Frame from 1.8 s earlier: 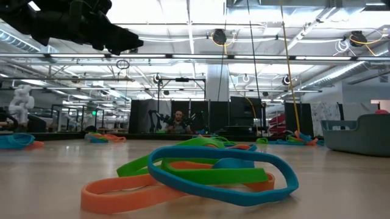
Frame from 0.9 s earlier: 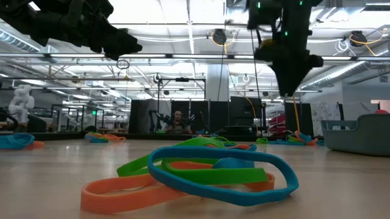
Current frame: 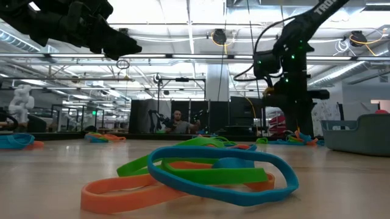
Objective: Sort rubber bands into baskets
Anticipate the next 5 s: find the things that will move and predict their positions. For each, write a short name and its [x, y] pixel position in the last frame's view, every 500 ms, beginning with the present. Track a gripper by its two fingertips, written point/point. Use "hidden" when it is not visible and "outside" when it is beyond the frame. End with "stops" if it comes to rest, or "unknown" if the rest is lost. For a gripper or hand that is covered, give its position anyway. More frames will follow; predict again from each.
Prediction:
orange rubber band: [303, 136] [302, 137] [300, 140] [300, 140] [300, 140] [299, 141] [299, 141] [298, 141] [297, 141] [277, 130] [273, 125]
robot's left gripper: [140, 49]/[135, 43] [140, 49]/[135, 43] [140, 49]/[135, 44] [140, 50]/[134, 44] [148, 61]/[143, 57] [158, 65]/[155, 61] [162, 74]/[160, 71] stops
robot's right gripper: [293, 130]/[299, 129] [290, 134]/[296, 133] [293, 134]/[294, 134] [288, 134]/[295, 133] [284, 138]/[291, 138] [288, 140]/[295, 139] [286, 139]/[293, 138] [288, 144]/[293, 144] [289, 144]/[289, 144] [277, 128]/[278, 128] [270, 117]/[270, 117]

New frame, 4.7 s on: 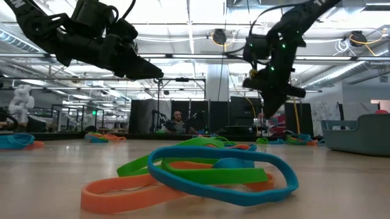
orange rubber band: [267, 124] [278, 125] [276, 125] [273, 124] [236, 100] [266, 50] [371, 11] hidden hidden hidden hidden
robot's left gripper: [162, 74]/[160, 71] [162, 75]/[159, 72] [162, 75]/[159, 72] [162, 75]/[159, 72] [163, 67]/[158, 63] [165, 39]/[154, 31] [163, 31]/[150, 23] [166, 32]/[155, 25] [166, 31]/[155, 25] [166, 31]/[155, 25] [160, 50]/[148, 41]
robot's right gripper: [266, 118]/[266, 118] [276, 117]/[276, 117] [274, 117]/[275, 117] [267, 117]/[267, 117] [237, 87]/[237, 87] [267, 33]/[267, 33] outside outside outside outside [367, 30]/[363, 42]

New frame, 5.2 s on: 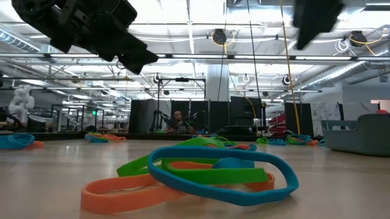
orange rubber band: hidden hidden hidden hidden hidden hidden [174, 108] [218, 66] [276, 12] hidden hidden
robot's left gripper: [155, 59]/[143, 49] [142, 92]/[135, 83] [137, 104]/[133, 100] [137, 104]/[133, 101] [138, 104]/[133, 101] [138, 104]/[133, 102] [142, 90]/[136, 87] [147, 60]/[137, 50] [164, 50]/[153, 40] [191, 58]/[178, 50] [192, 77]/[180, 71]
robot's right gripper: [297, 41]/[295, 49] [206, 68]/[208, 71] [182, 129]/[185, 128] [177, 140]/[181, 138] [180, 148]/[184, 146] [182, 147]/[182, 147] [167, 108]/[167, 108] [180, 53]/[180, 53] outside outside outside

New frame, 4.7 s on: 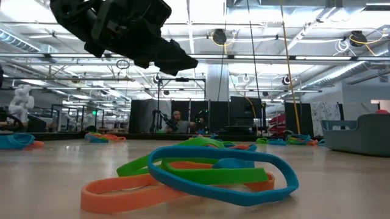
robot's left gripper: [195, 63]/[182, 56] [191, 82]/[181, 77] [191, 83]/[180, 77] [190, 84]/[179, 79] [169, 98]/[157, 92] [138, 48]/[124, 37] [118, 97]/[118, 96] [106, 120]/[110, 120] [104, 135]/[108, 138] [112, 132]/[115, 133] [110, 133]/[113, 135]
robot's right gripper: outside outside outside outside outside [370, 37]/[360, 48] [230, 53]/[226, 56] [165, 51]/[166, 54] [176, 78]/[178, 80] [179, 82]/[180, 83] [180, 82]/[181, 82]

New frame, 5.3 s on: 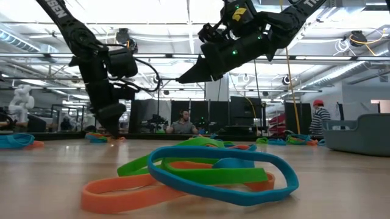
orange rubber band: [115, 139] [115, 139] [123, 125] [128, 108] [130, 102] [131, 100] [131, 99] [136, 104] [149, 109] [168, 105] [214, 74]
orange rubber band: [103, 137] [102, 137] [110, 124] [116, 103] [118, 97] [120, 95] [120, 95] [119, 95] [116, 108] [111, 140] [111, 140]
green rubber band: [97, 136] [97, 136] [106, 134] [105, 139] stops
green rubber band: hidden hidden [124, 126] [131, 112] [133, 107] [134, 106] [135, 106] [135, 107] [133, 118] [132, 143] [132, 143]
robot's left gripper: [114, 135]/[117, 138] [110, 137]/[112, 138] [118, 124]/[118, 124] [124, 100]/[124, 100] [132, 91]/[132, 91] [129, 94]/[129, 94] [131, 93]/[131, 93] [131, 92]/[131, 92] [120, 105]/[121, 104] [132, 100]/[132, 96] [133, 133]/[132, 132]
robot's right gripper: [179, 79]/[180, 80] [179, 80]/[180, 80] [179, 80]/[180, 80] [170, 70]/[172, 72] [145, 91]/[150, 94] [141, 92]/[148, 100] [142, 93]/[150, 98] [146, 94]/[146, 94] [153, 105]/[153, 105] [174, 90]/[174, 90] [213, 60]/[213, 60]

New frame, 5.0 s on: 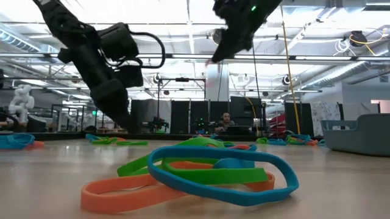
orange rubber band: [214, 74] [267, 51] [353, 35] hidden hidden hidden hidden hidden hidden hidden hidden
robot's left gripper: [133, 133]/[132, 132] [153, 122]/[152, 122] [177, 85]/[173, 81] [178, 83]/[173, 79] [176, 82]/[170, 77] [177, 81]/[170, 77] [176, 81]/[170, 77] [171, 70]/[157, 65] [187, 115]/[173, 115] [201, 136]/[190, 137] [200, 139]/[191, 140]
robot's right gripper: [213, 60]/[213, 60] [270, 38]/[270, 38] [364, 14]/[364, 14] outside outside outside outside outside [314, 27]/[312, 33] [269, 52]/[270, 54] [233, 87]/[234, 86]

